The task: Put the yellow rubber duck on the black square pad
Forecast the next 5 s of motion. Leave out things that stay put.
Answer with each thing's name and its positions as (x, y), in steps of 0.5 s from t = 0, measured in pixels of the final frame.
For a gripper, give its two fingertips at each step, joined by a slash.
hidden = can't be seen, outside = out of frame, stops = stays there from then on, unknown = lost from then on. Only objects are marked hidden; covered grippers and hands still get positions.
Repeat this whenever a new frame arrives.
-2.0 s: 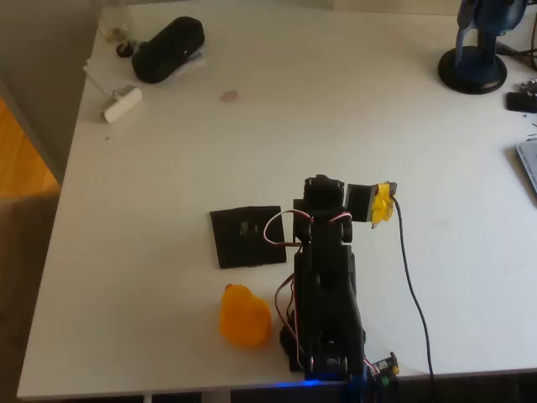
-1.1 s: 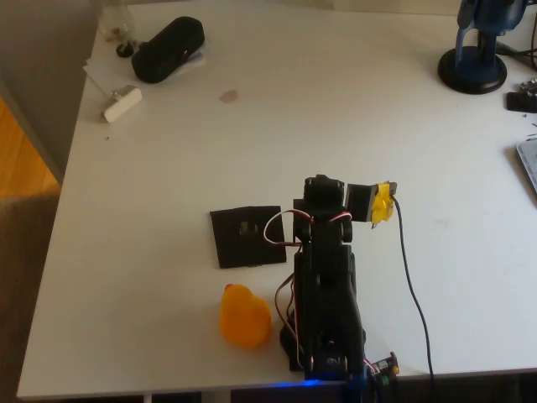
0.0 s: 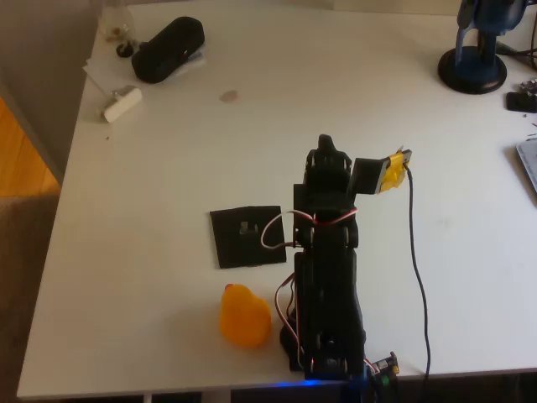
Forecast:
gripper: (322, 142)/(322, 139) (324, 100)/(324, 97) (321, 84)/(322, 80) (263, 92)/(262, 89) (226, 201)/(223, 199) (240, 225)/(237, 223) (238, 246)/(235, 245) (236, 291)/(233, 292) (239, 291)/(236, 292) (242, 291)/(229, 297) (241, 290)/(204, 308)

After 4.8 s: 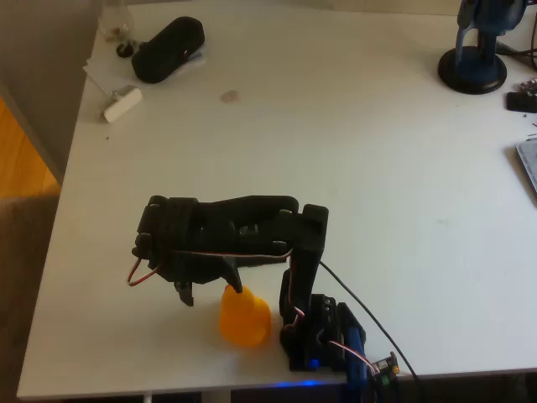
gripper: (241, 291)/(205, 307) (243, 285)/(205, 301) (257, 281)/(221, 298) (261, 285)/(226, 302) (255, 285)/(219, 301) (256, 286)/(241, 292) (252, 283)/(243, 287) (244, 279)/(234, 282) (246, 275)/(213, 285) (270, 279)/(238, 288) (272, 282)/(240, 290)

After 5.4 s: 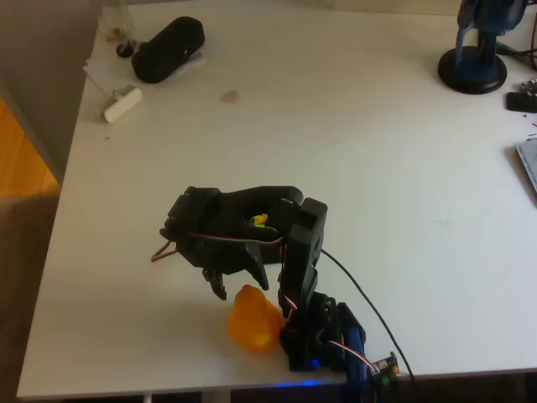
yellow rubber duck: (254, 320) (254, 320) (252, 323) (243, 328) (237, 328) (237, 336) (236, 344) stops
gripper: (267, 289)/(236, 302) (266, 291)/(235, 305) (268, 299)/(239, 317) (253, 302)/(223, 322) (236, 298)/(204, 316) (235, 311)/(205, 335) (239, 315)/(210, 341) (246, 313)/(216, 343) (249, 317)/(218, 355) (249, 320)/(220, 359) (251, 320)/(227, 352)

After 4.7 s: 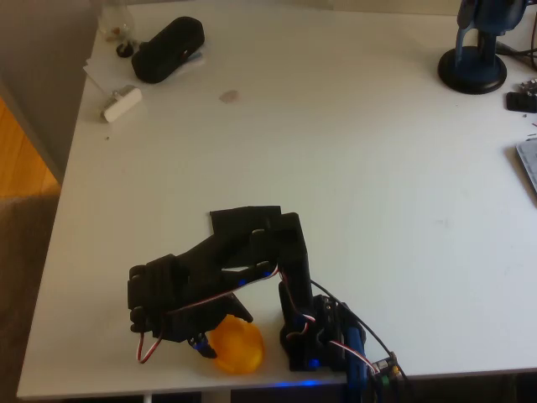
yellow rubber duck: (236, 344) (240, 342) (244, 339) (245, 336) (218, 304) (208, 249) (220, 228) (235, 227) (245, 235) (249, 231) (250, 228)
gripper: (250, 320)/(226, 353) (251, 320)/(229, 350) (251, 321)/(234, 342) (251, 321)/(238, 337) (227, 295)/(211, 305) (216, 241)/(199, 243) (236, 214)/(220, 211) (249, 229)/(234, 227) (255, 234)/(240, 233) (264, 229)/(250, 226) (260, 225)/(245, 222)

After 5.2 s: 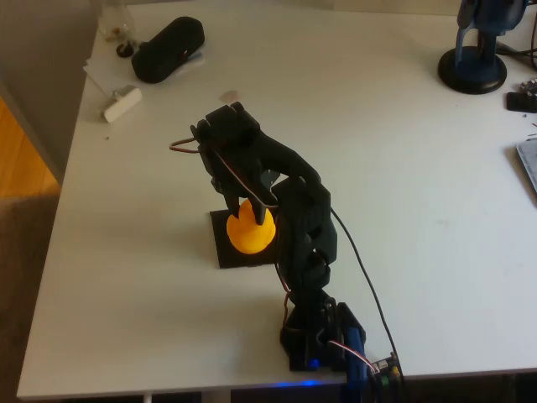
gripper: (260, 225)/(245, 222) (262, 227)/(231, 221) (262, 202)/(227, 186) (320, 151)/(314, 112) (324, 149)/(325, 136) (322, 199)/(322, 189) (321, 198)/(321, 191) (316, 198)/(316, 195) stops

